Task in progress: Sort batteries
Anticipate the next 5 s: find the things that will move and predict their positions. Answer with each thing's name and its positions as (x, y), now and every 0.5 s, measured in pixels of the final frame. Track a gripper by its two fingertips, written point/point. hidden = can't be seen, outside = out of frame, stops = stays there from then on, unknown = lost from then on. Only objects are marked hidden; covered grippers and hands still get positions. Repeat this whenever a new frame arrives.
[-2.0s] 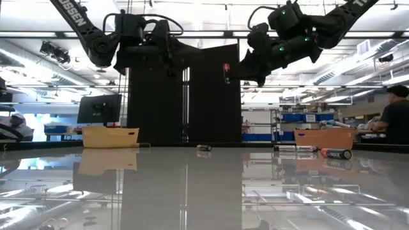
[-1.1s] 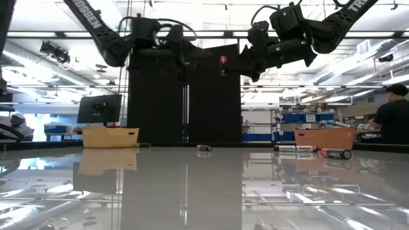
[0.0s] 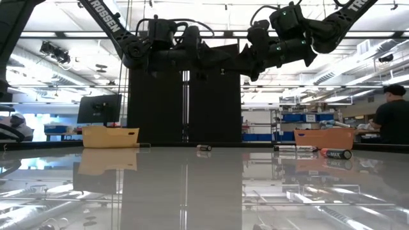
red-tipped black battery: (223, 66) (224, 61) (200, 65) (136, 97) hidden hidden hidden hidden hidden hidden hidden
robot's left gripper: (232, 59)/(232, 57) (233, 53)/(233, 51) (222, 45)/(222, 43) (144, 103)/(146, 103) (109, 136)/(110, 137) (111, 143)/(113, 144) (120, 133)/(125, 137) (103, 125)/(106, 127) (99, 124)/(101, 127) (100, 130)/(104, 132) (98, 134)/(99, 134)
robot's right gripper: (223, 66)/(223, 68) (222, 65)/(223, 68) (227, 57)/(229, 61) (230, 67)/(232, 71) (230, 67)/(232, 70) (230, 68)/(232, 71) (230, 68)/(232, 72) (230, 69)/(232, 72) (231, 71)/(233, 74) stops

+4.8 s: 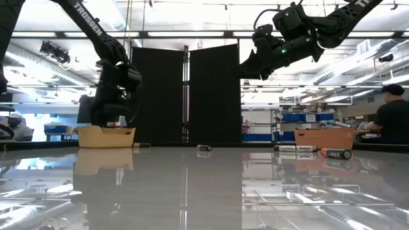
copper-top battery: (142, 145) (142, 145) (142, 145) (142, 145) (142, 145) (141, 145) (154, 138) (207, 101) (231, 53) (237, 46) (243, 40)
robot's left gripper: (96, 133)/(97, 134) (102, 129)/(102, 129) (159, 115)/(159, 115) (150, 134)/(151, 134) (148, 143)/(150, 145) (140, 150)/(143, 152) (152, 146)/(153, 147) (212, 102)/(213, 101) (231, 53)/(231, 51) (238, 43)/(238, 42) (241, 41)/(241, 39)
robot's right gripper: (232, 73)/(233, 76) (232, 73)/(233, 76) (233, 78)/(234, 80) (231, 77)/(231, 78) (231, 77)/(231, 78) (231, 77)/(231, 78) (232, 77)/(232, 77) (247, 82)/(247, 82) (244, 61)/(244, 63) (241, 47)/(243, 55) (241, 42)/(242, 48)

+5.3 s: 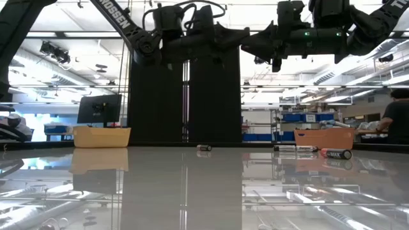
copper-top battery: (247, 37) (251, 40) (263, 49) hidden hidden hidden hidden hidden hidden hidden hidden
robot's left gripper: (248, 36)/(248, 35) (250, 39)/(250, 37) (240, 48)/(241, 42) (221, 52)/(222, 47) (210, 53)/(210, 48) (210, 52)/(210, 47) (210, 52)/(210, 48) (210, 53)/(210, 48) (212, 54)/(211, 50) (211, 51)/(211, 50) (219, 75)/(219, 74)
robot's right gripper: (241, 42)/(242, 47) (241, 47)/(242, 49) (253, 58)/(254, 61) (328, 73)/(331, 77) outside outside outside outside (394, 79)/(399, 82) (308, 108)/(308, 109) (312, 135)/(311, 135)

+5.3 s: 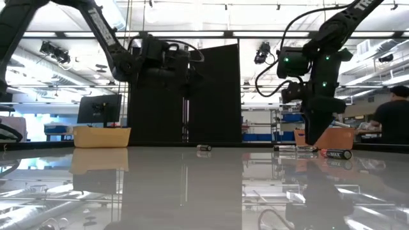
silver battery: (307, 149) (309, 149) (309, 132) (312, 118) hidden hidden hidden hidden hidden hidden hidden
robot's left gripper: (218, 84)/(218, 84) (209, 90)/(209, 90) (211, 85)/(211, 85) (195, 81)/(195, 81) (195, 80)/(195, 80) (195, 80)/(195, 80) (195, 80)/(195, 80) (195, 84)/(195, 84) (195, 84)/(195, 84) (195, 88)/(195, 87) (194, 91)/(194, 91)
robot's right gripper: (311, 144)/(308, 143) (310, 153)/(307, 152) (300, 135)/(300, 135) (310, 118)/(312, 118) (313, 139)/(315, 139) (308, 134)/(313, 133) (308, 114)/(309, 114) (304, 106)/(305, 106) (320, 114)/(326, 116) (319, 140)/(331, 141) (323, 157)/(335, 157)

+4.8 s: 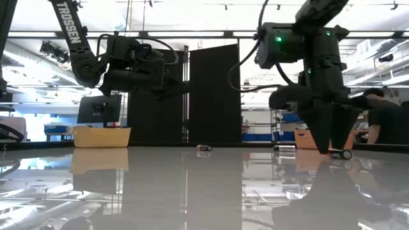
red-tipped black battery: (336, 154) (333, 150) (287, 132) (231, 104) (224, 84) (224, 75) (223, 72) (223, 71) (223, 70) (222, 68) (210, 66)
robot's left gripper: (195, 90)/(195, 90) (194, 92)/(194, 92) (197, 87)/(197, 86) (203, 87)/(203, 87) (214, 78)/(214, 73) (222, 82)/(222, 74) (222, 79)/(222, 70) (227, 71)/(226, 61) (230, 74)/(230, 65) (230, 71)/(230, 69) (222, 65)/(222, 63)
robot's right gripper: (324, 152)/(337, 152) (329, 157)/(334, 158) (265, 121)/(267, 122) (221, 92)/(222, 94) (222, 70)/(223, 72) (223, 64)/(223, 66) (223, 61)/(223, 63) (223, 60)/(223, 62) (223, 59)/(223, 61) (223, 58)/(223, 60) (224, 53)/(225, 61)

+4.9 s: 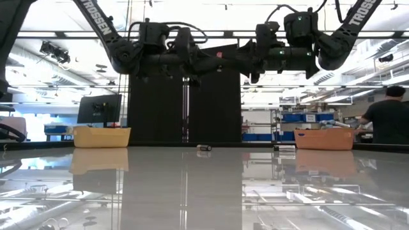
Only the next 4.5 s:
red-tipped black battery: (219, 62) (174, 82) (129, 102) (103, 125) hidden hidden hidden hidden hidden hidden
robot's left gripper: (226, 66)/(226, 63) (191, 74)/(191, 72) (134, 111)/(136, 110) (104, 129)/(106, 129) (109, 139)/(111, 140) (106, 146)/(108, 147) (115, 130)/(118, 132) (158, 113)/(160, 112) (172, 103)/(173, 102) (178, 109)/(178, 108)
robot's right gripper: (223, 55)/(224, 62) (232, 62)/(233, 66) (235, 73)/(235, 73) (236, 77)/(236, 77) (236, 77)/(236, 77) (236, 77)/(236, 77) (235, 76)/(236, 76) (236, 80)/(236, 80) (271, 127)/(272, 128) (273, 130)/(275, 131)

